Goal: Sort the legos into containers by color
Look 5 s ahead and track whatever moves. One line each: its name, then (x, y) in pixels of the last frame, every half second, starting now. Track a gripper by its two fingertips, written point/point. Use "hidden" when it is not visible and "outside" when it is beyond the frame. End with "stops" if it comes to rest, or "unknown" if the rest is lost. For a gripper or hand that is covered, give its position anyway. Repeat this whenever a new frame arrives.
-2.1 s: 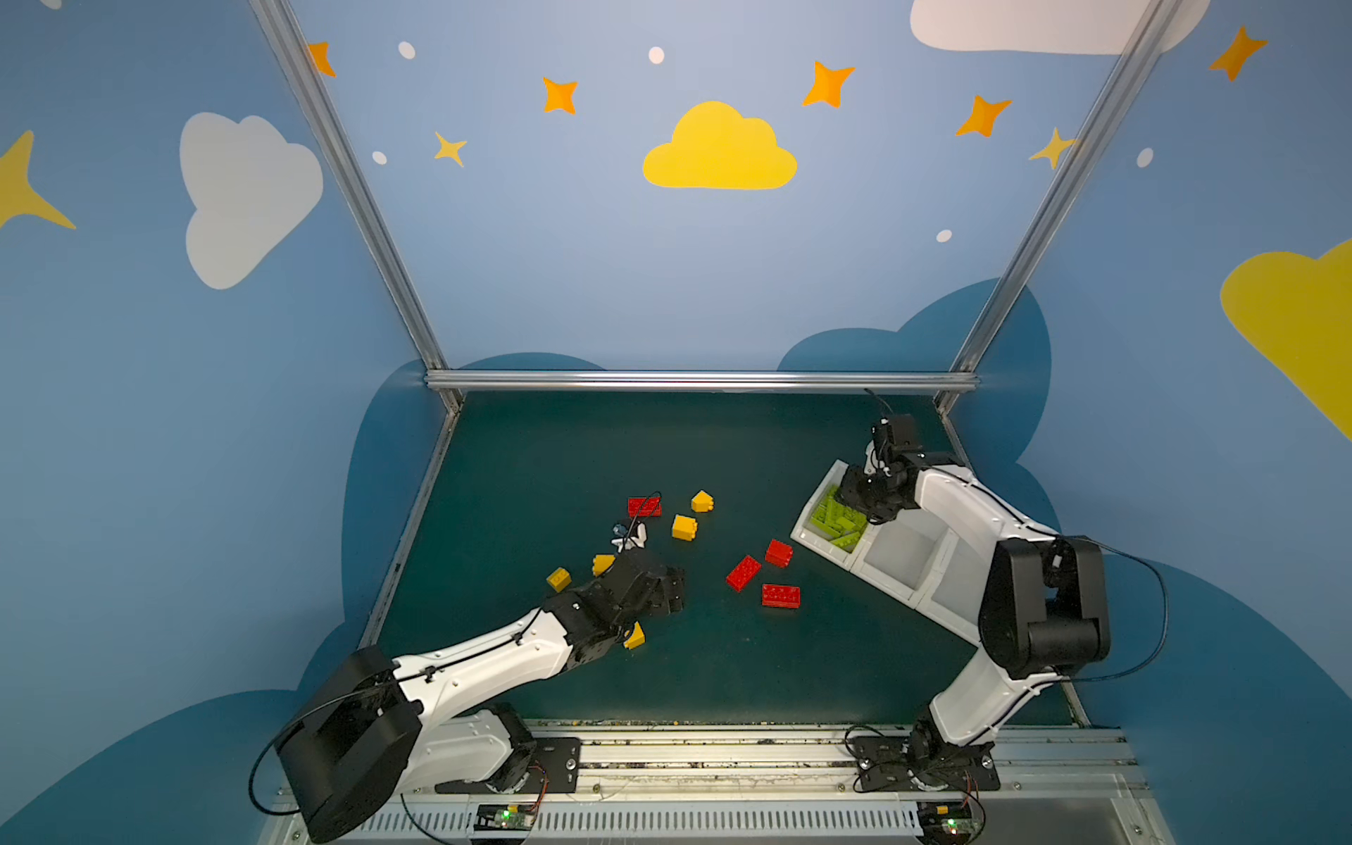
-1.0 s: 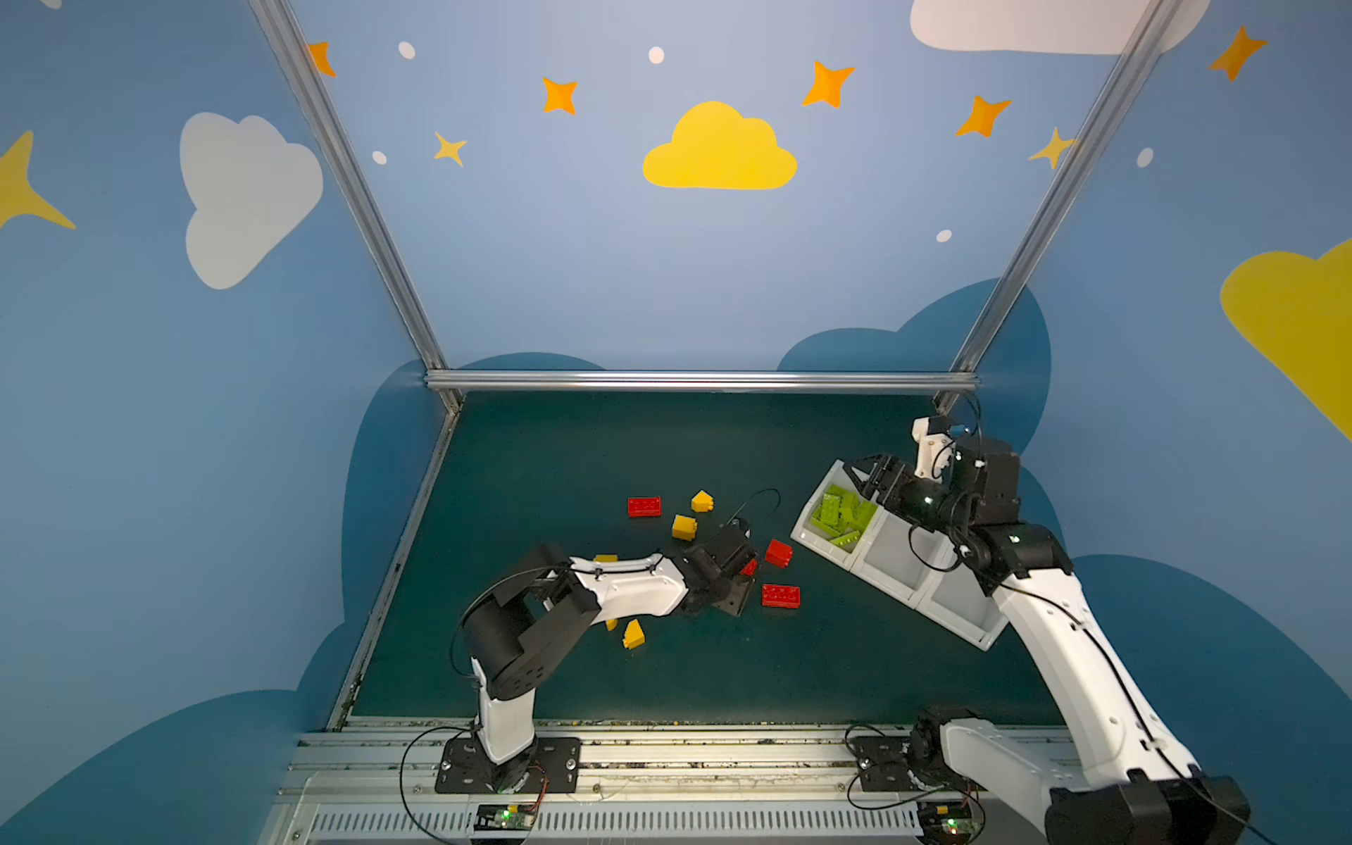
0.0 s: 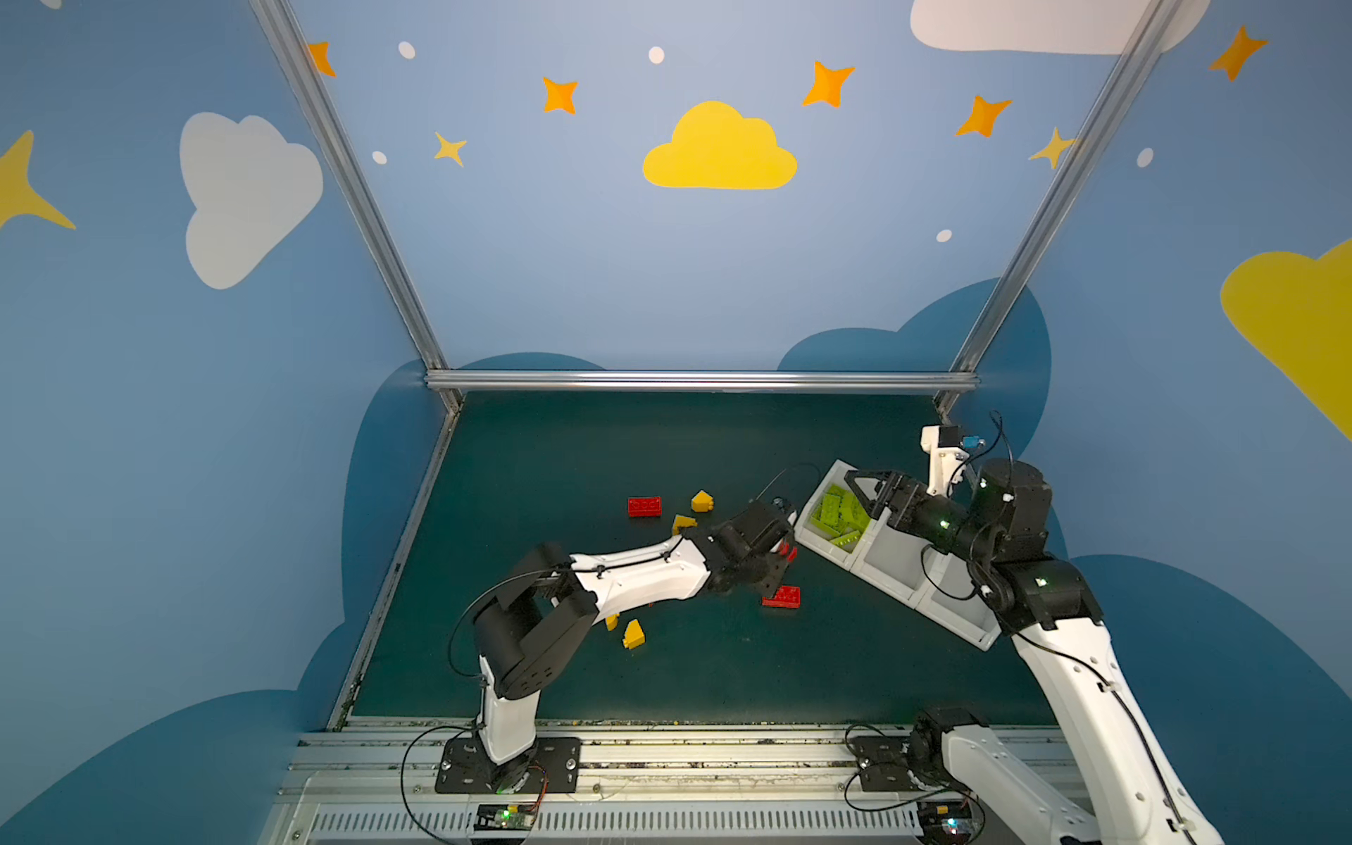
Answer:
red lego brick: (784, 556) (866, 547) hidden (881, 558) (881, 556) (881, 556) hidden hidden hidden hidden (881, 556)
left gripper: (788, 558)/(775, 587) (866, 543)/(853, 572) (894, 528)/(883, 558) (895, 528)/(883, 559) (854, 544)/(844, 578) (741, 575)/(739, 611) (672, 576)/(674, 613) (631, 584)/(642, 616) (625, 587)/(637, 618) (648, 583)/(655, 615) (680, 575)/(682, 610)
right gripper: (851, 475)/(858, 507) (851, 486)/(853, 524) (845, 494)/(849, 537) (845, 498)/(848, 540) (851, 505)/(853, 548) (801, 527)/(807, 563) (766, 551)/(766, 588) (760, 571)/(761, 601) (769, 569)/(771, 595) (822, 539)/(821, 566) (896, 520)/(889, 544)

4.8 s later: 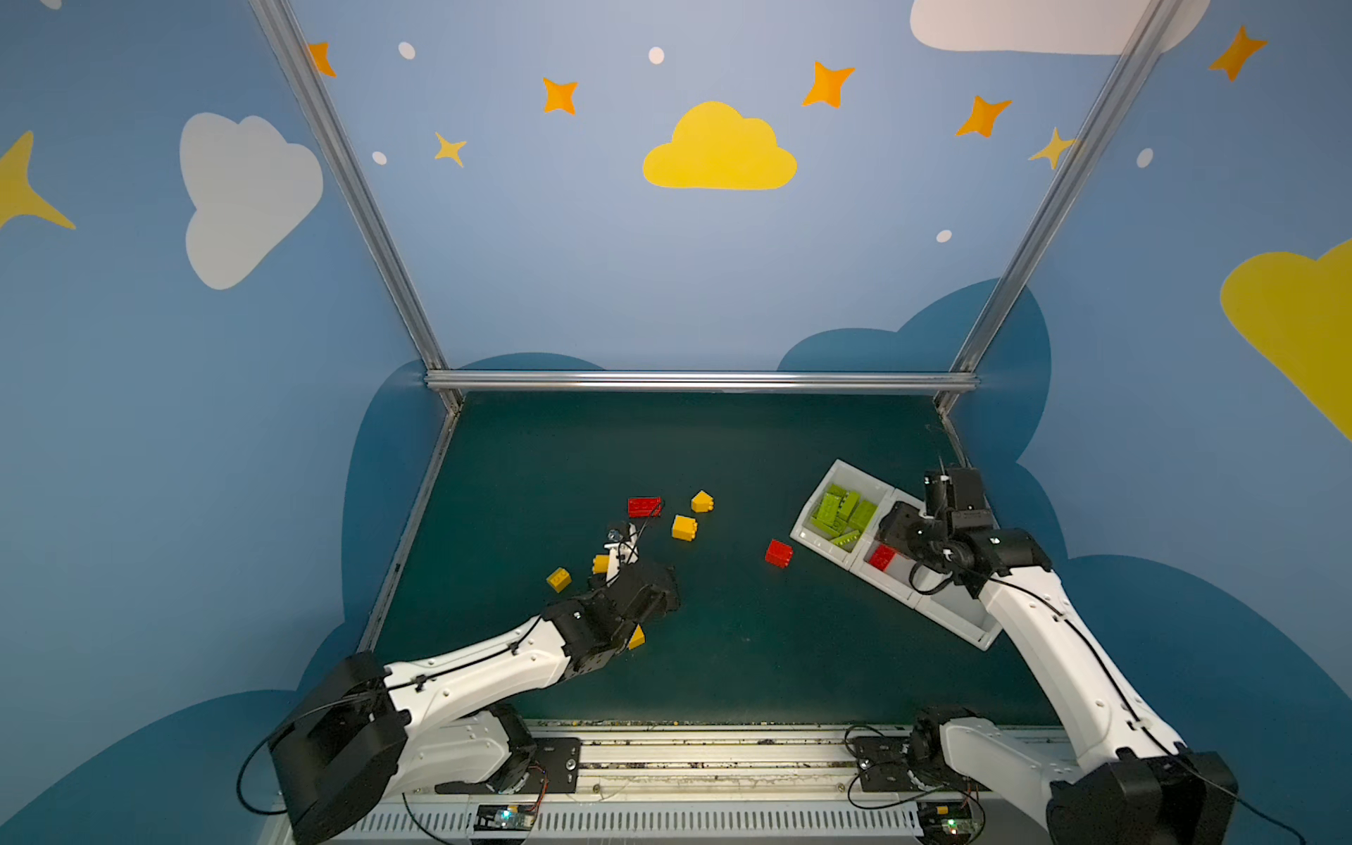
small square red lego brick: (780, 553) (780, 553) (780, 553) (780, 553) hidden hidden hidden hidden hidden hidden (900, 567)
left gripper: (672, 575)/(674, 608) (691, 576)/(693, 612) (719, 570)/(719, 606) (762, 556)/(757, 592) (785, 546)/(776, 578) (792, 544)/(782, 571) (816, 555)/(804, 584) (859, 553)/(845, 583) (893, 542)/(877, 570) (913, 537)/(896, 565) (900, 538)/(883, 569)
right gripper: (889, 518)/(883, 543) (905, 523)/(897, 546) (907, 514)/(902, 540) (888, 493)/(885, 522) (879, 488)/(878, 519) (875, 488)/(877, 520) (882, 479)/(882, 512) (892, 473)/(889, 507) (896, 469)/(893, 505) (897, 464)/(894, 503) (905, 456)/(904, 497)

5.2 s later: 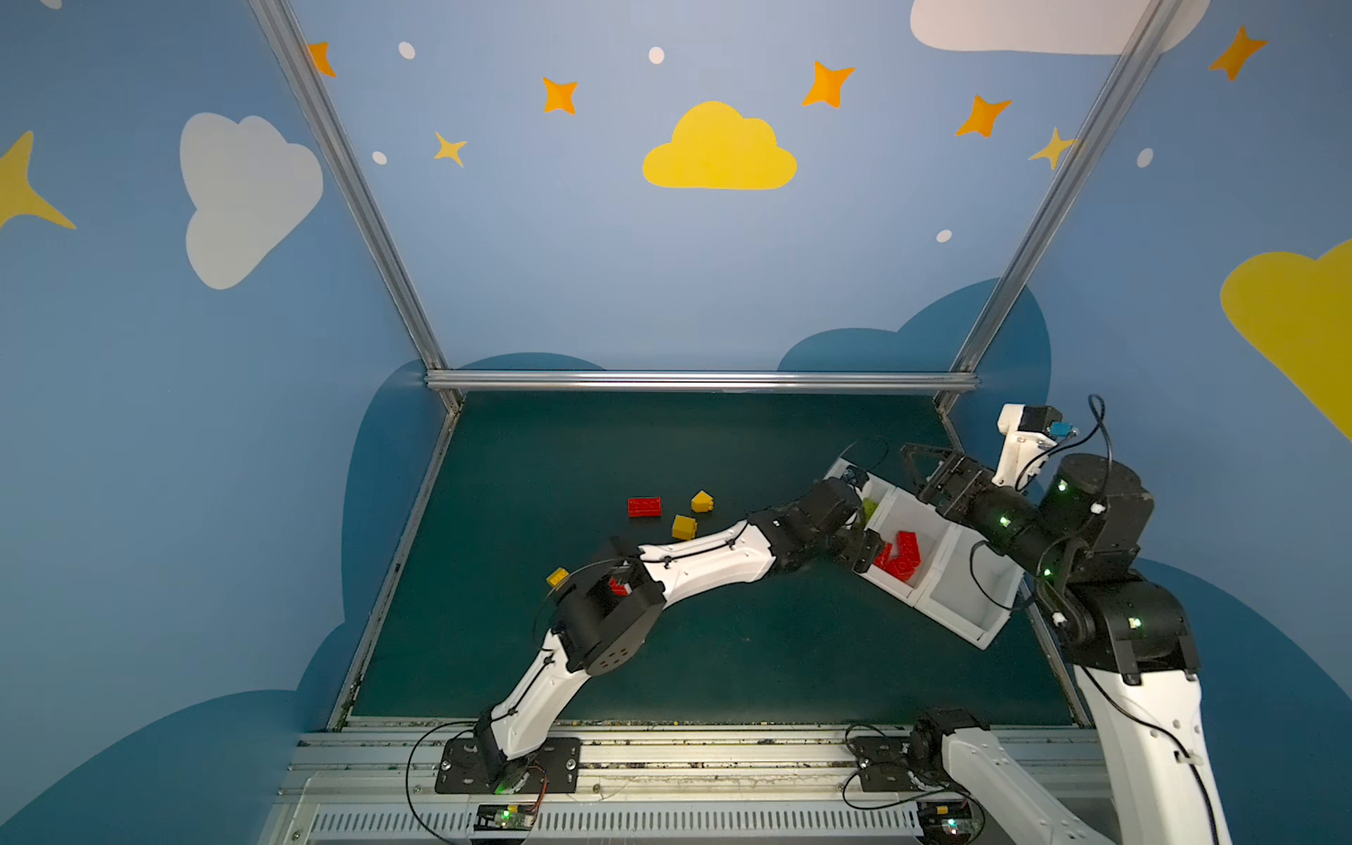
left gripper: (881, 539)/(864, 572) (769, 545)/(763, 585) (672, 568)/(672, 608) (616, 589)/(624, 625) (584, 602)/(597, 635) (577, 604)/(591, 638) (583, 603)/(597, 637) (624, 585)/(633, 620) (670, 571)/(672, 608) (684, 569)/(683, 606) (688, 570)/(687, 606)
right gripper: (913, 450)/(913, 492) (830, 444)/(822, 484) (706, 458)/(703, 490) (657, 477)/(658, 508) (628, 489)/(630, 518) (621, 499)/(625, 523) (633, 496)/(636, 520) (674, 475)/(678, 502) (775, 480)/(778, 509) (820, 484)/(820, 513) (848, 488)/(844, 516)

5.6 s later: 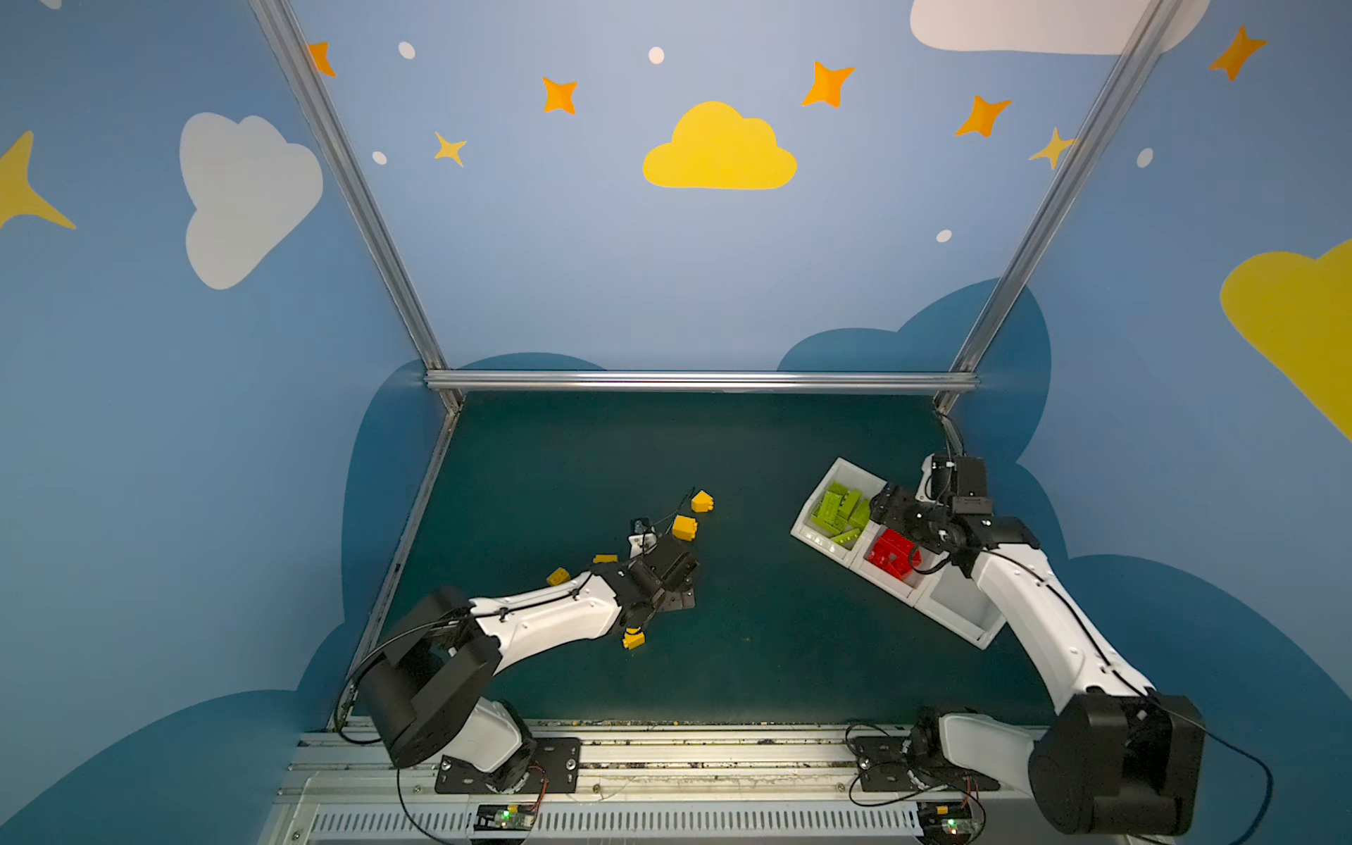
left gripper: (693, 570)/(691, 606) (703, 568)/(700, 599) (713, 566)/(708, 594) (740, 563)/(733, 591) (806, 550)/(797, 579) (883, 532)/(872, 560) (912, 519)/(900, 549) (900, 525)/(889, 558) (842, 539)/(836, 575) (724, 558)/(728, 595) (607, 577)/(620, 615)
right gripper: (881, 492)/(872, 520) (873, 491)/(865, 520) (866, 490)/(859, 520) (863, 484)/(859, 515) (867, 473)/(865, 509) (879, 466)/(878, 509) (880, 464)/(880, 508) (872, 454)/(872, 498) (829, 455)/(830, 497) (735, 494)/(741, 531) (642, 533)/(652, 565)

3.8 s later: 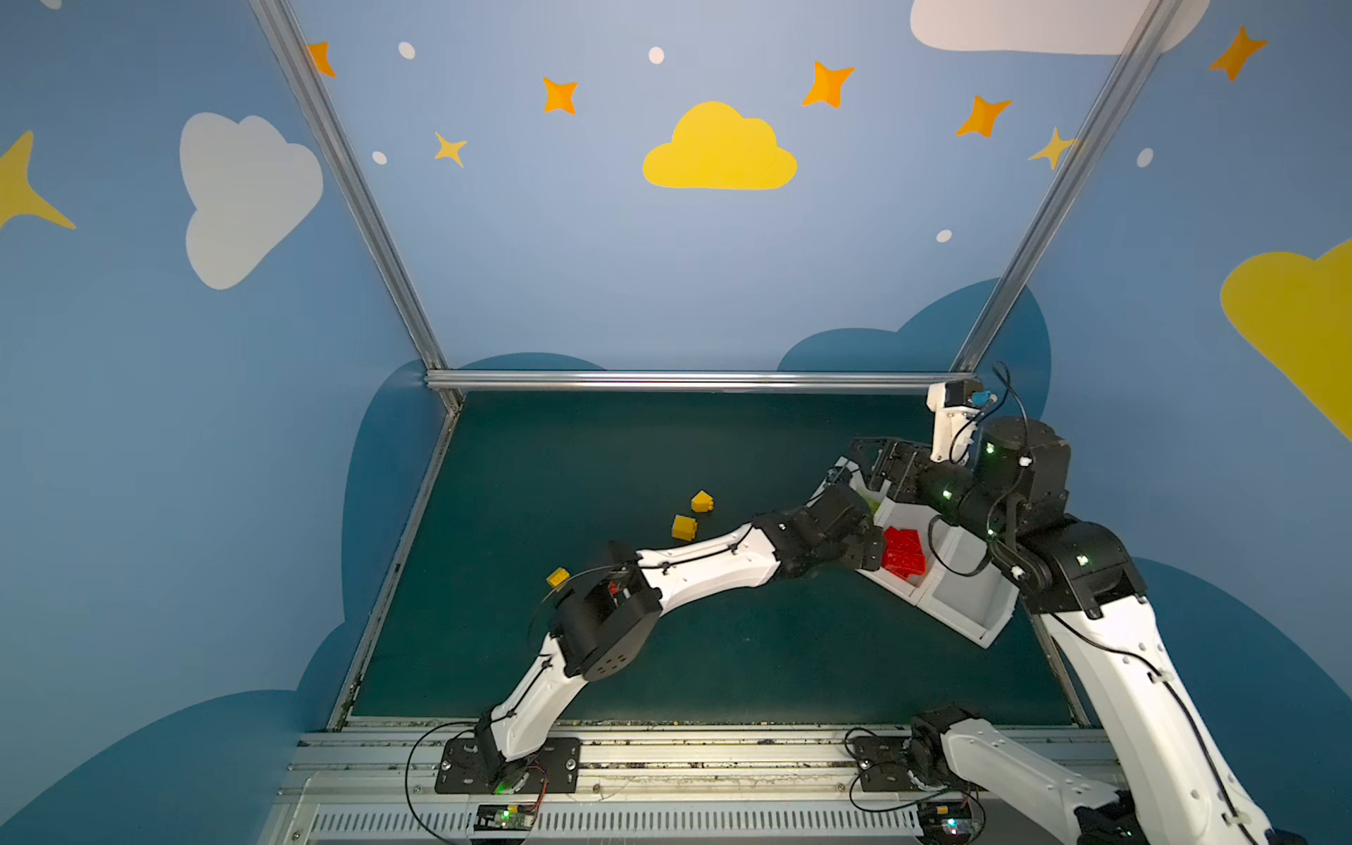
left gripper: (881, 532)/(872, 568) (764, 552)/(764, 588) (646, 571)/(656, 608) (558, 585)/(573, 626) (554, 583)/(567, 626) (554, 583)/(566, 625) (558, 585)/(572, 625) (562, 585)/(577, 625) (601, 575)/(615, 615) (666, 555)/(672, 597) (698, 550)/(704, 587)
right gripper: (860, 442)/(860, 486) (766, 481)/(771, 520) (673, 520)/(682, 554) (597, 558)/(611, 589) (594, 569)/(608, 599) (599, 574)/(612, 598) (604, 568)/(615, 594) (614, 563)/(625, 589) (675, 520)/(683, 550) (791, 502)/(791, 532) (876, 507)/(869, 534)

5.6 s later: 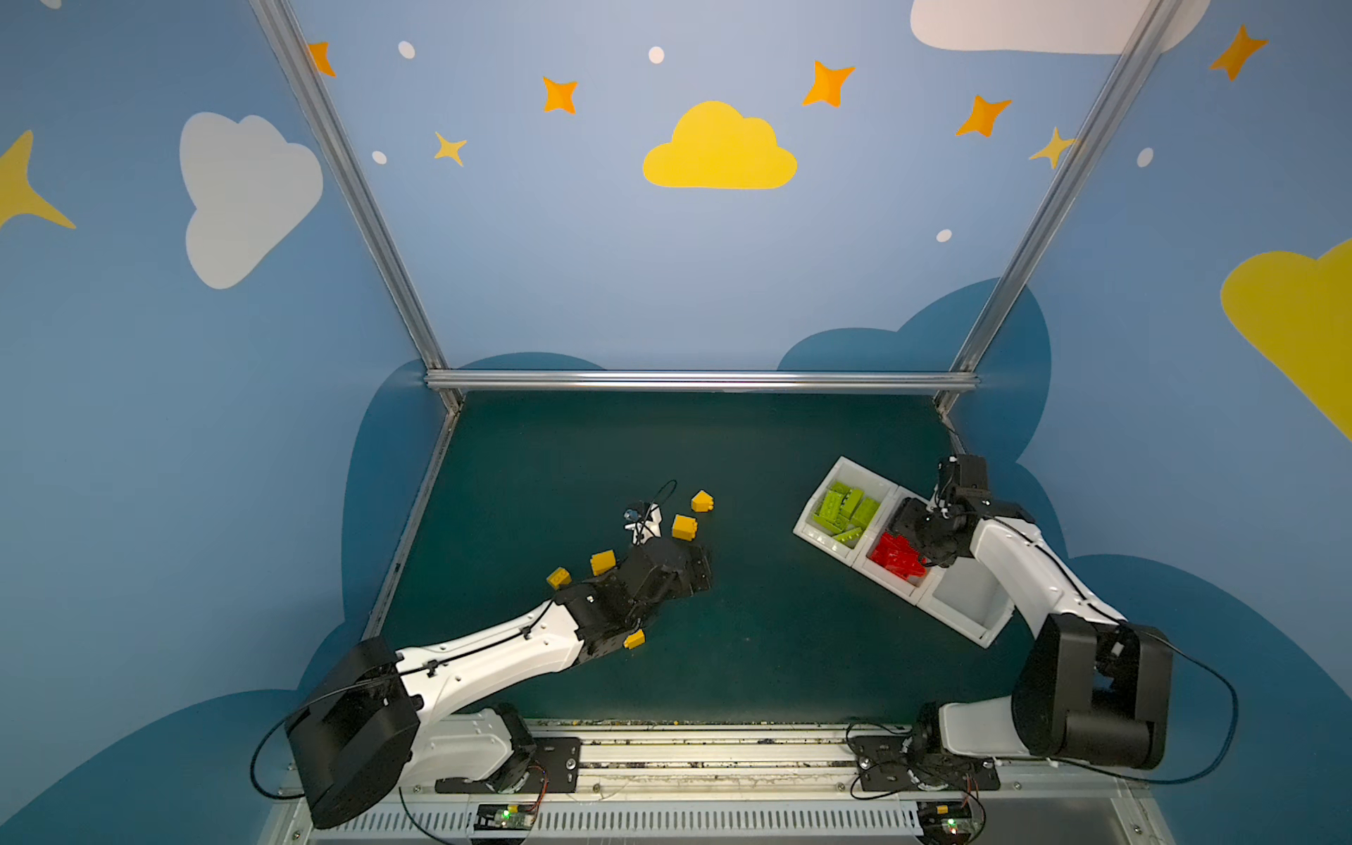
red lego brick: (881, 556) (881, 556) (881, 556) (870, 552) (854, 546) (831, 541) (815, 537) stops
red lego brick: (913, 549) (913, 549) (913, 549) (901, 547) (883, 543) (858, 541) (841, 537) stops
small square red lego brick: (900, 568) (900, 568) (900, 568) (890, 564) (874, 558) (852, 554) (837, 552) (834, 551) hidden hidden (834, 551)
red lego brick: (896, 545) (896, 545) (896, 545) (884, 543) (866, 539) (842, 535) (826, 531) stops
red lego brick: (902, 553) (902, 553) (902, 553) (890, 550) (871, 546) (846, 542) (830, 539) stops
red lego brick: (904, 553) (902, 556) (902, 556) (890, 552) (873, 548) (848, 544) (832, 541) stops
white three-compartment tray: (910, 551) (910, 551) (910, 551) (898, 547) (879, 540) (853, 535) (835, 531) stops
left gripper: (703, 551)/(708, 587) (701, 549)/(706, 585) (697, 549)/(701, 585) (694, 549)/(698, 585) (693, 549)/(697, 585) (684, 549)/(686, 585) (675, 549)/(677, 583) (702, 536)/(700, 567) (709, 525)/(705, 553) (710, 520)/(704, 546) (717, 501)/(711, 527)
right gripper: (900, 515)/(892, 541) (898, 496)/(889, 522) (885, 488)/(879, 513) (862, 484)/(857, 510) (838, 482)/(833, 507) (808, 476)/(804, 503) (787, 470)/(784, 499) (797, 495)/(798, 529) (811, 537)/(815, 571) (813, 547)/(818, 580) (822, 536)/(829, 574)

